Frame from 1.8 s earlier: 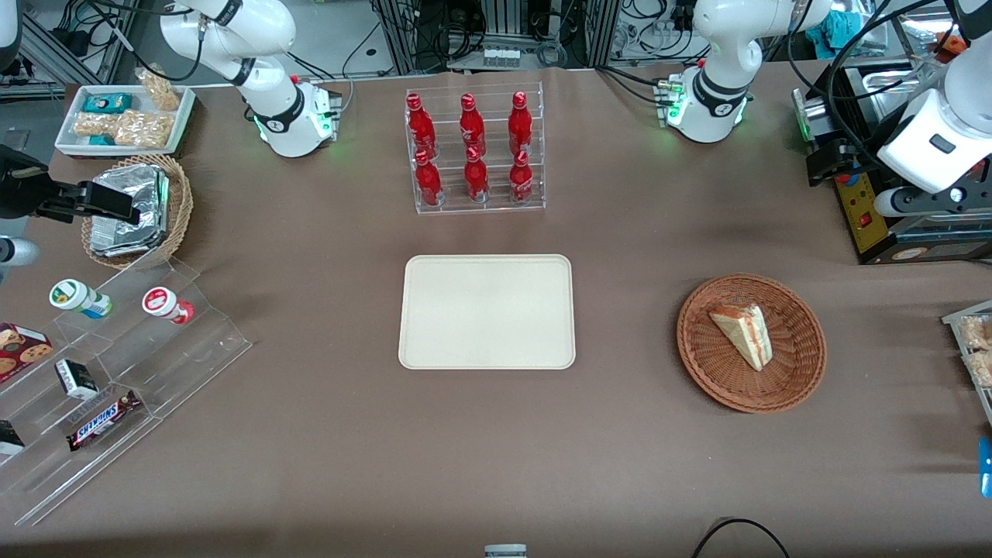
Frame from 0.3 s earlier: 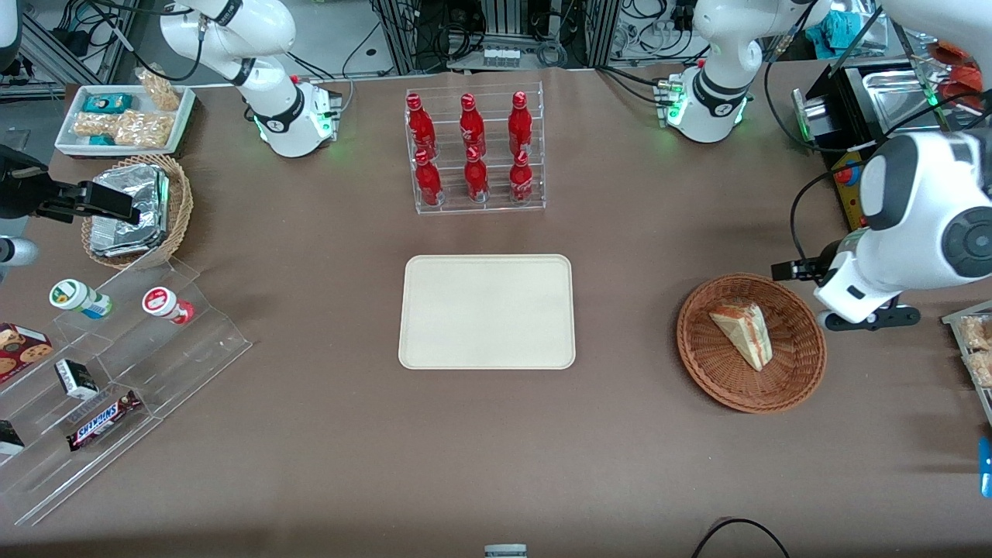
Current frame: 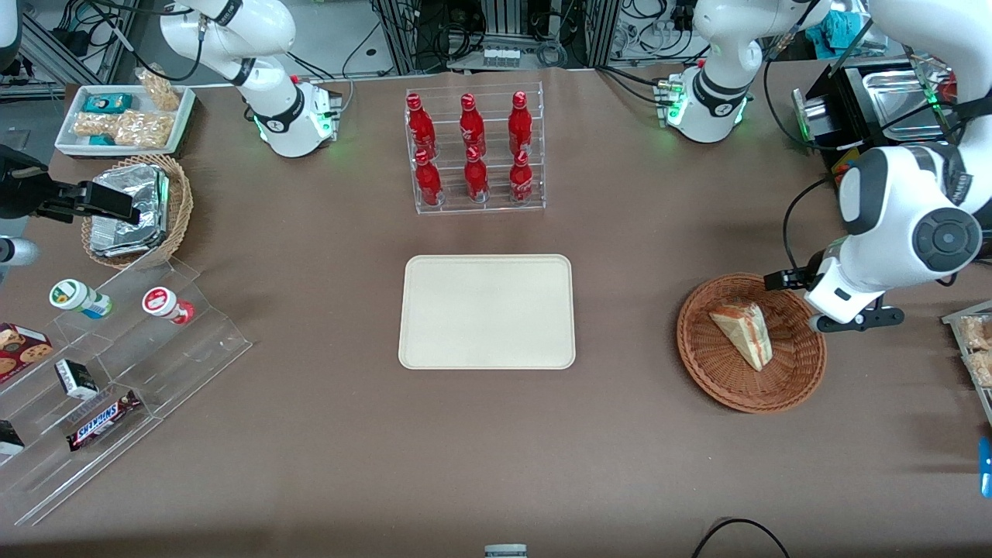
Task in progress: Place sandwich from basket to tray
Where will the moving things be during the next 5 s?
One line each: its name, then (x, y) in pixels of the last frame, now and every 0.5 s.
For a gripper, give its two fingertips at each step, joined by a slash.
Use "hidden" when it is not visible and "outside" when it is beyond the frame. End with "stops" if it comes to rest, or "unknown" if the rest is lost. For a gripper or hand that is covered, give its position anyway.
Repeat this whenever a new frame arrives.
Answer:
gripper: (773, 285)/(821, 278) (759, 298)/(802, 281) (750, 302)/(791, 286) (741, 307)/(780, 288) (731, 322)/(768, 304) (731, 325)/(766, 306) (723, 329)/(754, 306) (723, 332)/(752, 306) (723, 338)/(750, 310) (728, 337)/(745, 319) (735, 335)/(740, 330)

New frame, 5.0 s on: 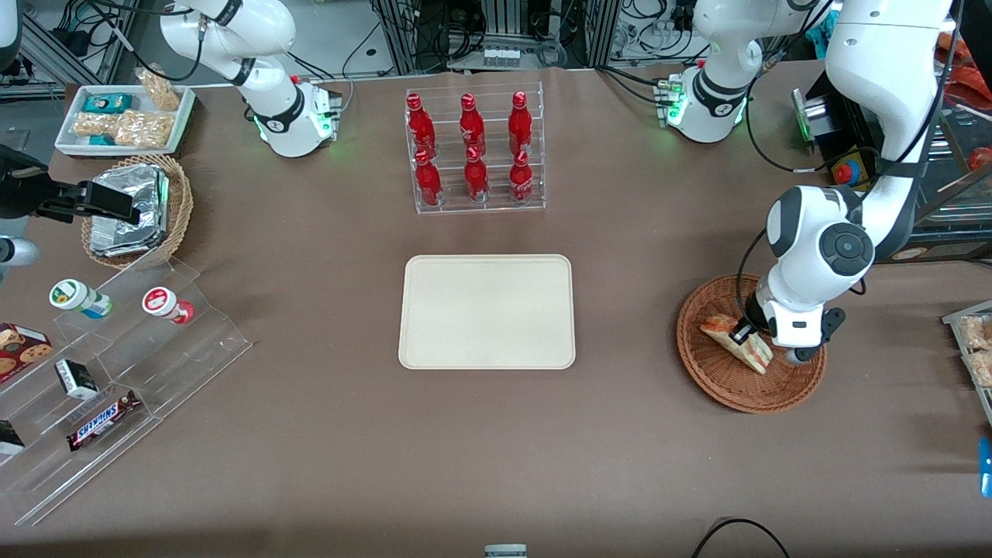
wedge sandwich: (741, 341) (675, 325) (610, 309) (536, 297) (486, 298) (476, 300) (475, 298) stops
gripper: (735, 335)/(740, 330) (713, 320)/(718, 316) (624, 291)/(631, 288) (523, 265)/(530, 265) (479, 273)/(491, 273) (463, 271)/(487, 273) (471, 274)/(512, 274) (524, 274)/(570, 269) (601, 251)/(653, 241) (719, 203)/(778, 196) (765, 161)/(830, 152)

